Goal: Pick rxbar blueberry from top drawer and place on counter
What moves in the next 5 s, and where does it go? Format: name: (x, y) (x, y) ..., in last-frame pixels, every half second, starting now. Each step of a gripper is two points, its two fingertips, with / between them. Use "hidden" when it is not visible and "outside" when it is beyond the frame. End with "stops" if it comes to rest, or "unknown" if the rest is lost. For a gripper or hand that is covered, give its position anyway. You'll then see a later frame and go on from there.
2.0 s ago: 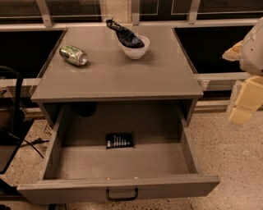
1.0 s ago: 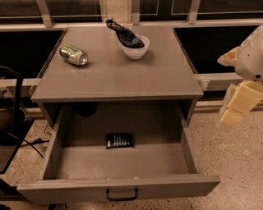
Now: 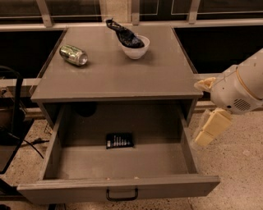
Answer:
robot gripper: (195, 147)/(195, 85) (189, 151)/(190, 90) (173, 159)/(178, 98) (155, 162)/(164, 107) (137, 159)/(151, 110) (137, 162)/(152, 114) (136, 165)/(152, 118) (133, 160)/(146, 123) (130, 157)/(142, 122) (127, 154)/(138, 120) (124, 152)/(133, 119)

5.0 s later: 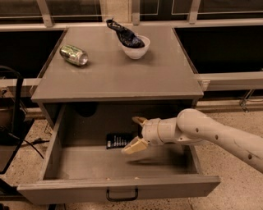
dark blue rxbar: (120, 141) (120, 141) (120, 141) (120, 141) (120, 141) (120, 141) (120, 141) (119, 140) (119, 140) (119, 138) (120, 133)
robot gripper: (124, 152)/(133, 119) (122, 151)/(129, 118) (121, 150)/(126, 120) (120, 150)/(124, 122) (119, 152)/(122, 123) (119, 152)/(122, 126) (119, 151)/(122, 128) (119, 149)/(121, 130) (118, 147)/(121, 131) (118, 144)/(121, 131) (119, 139)/(121, 125)

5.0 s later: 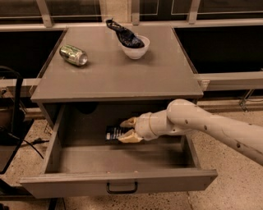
dark blue rxbar: (120, 133) (121, 131) (123, 131) (124, 131) (125, 125) (126, 115) (127, 101) (125, 89) (123, 82) (120, 79) (120, 82)
robot gripper: (119, 139)/(121, 125) (120, 136)/(122, 122) (122, 136)/(124, 121) (125, 136)/(126, 122) (125, 130)/(126, 116) (126, 120)/(127, 106) (127, 106)/(128, 91) (125, 93)/(126, 79) (122, 85)/(124, 73) (120, 82)/(122, 70) (119, 85)/(121, 74)

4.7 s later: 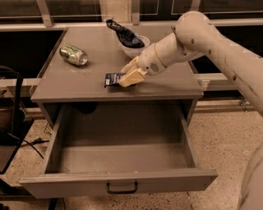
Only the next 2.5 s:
robot gripper: (119, 83)/(121, 72) (119, 86)/(121, 75) (118, 87)/(121, 76) (118, 87)/(120, 76) (118, 88)/(120, 77) (120, 97)/(126, 67)

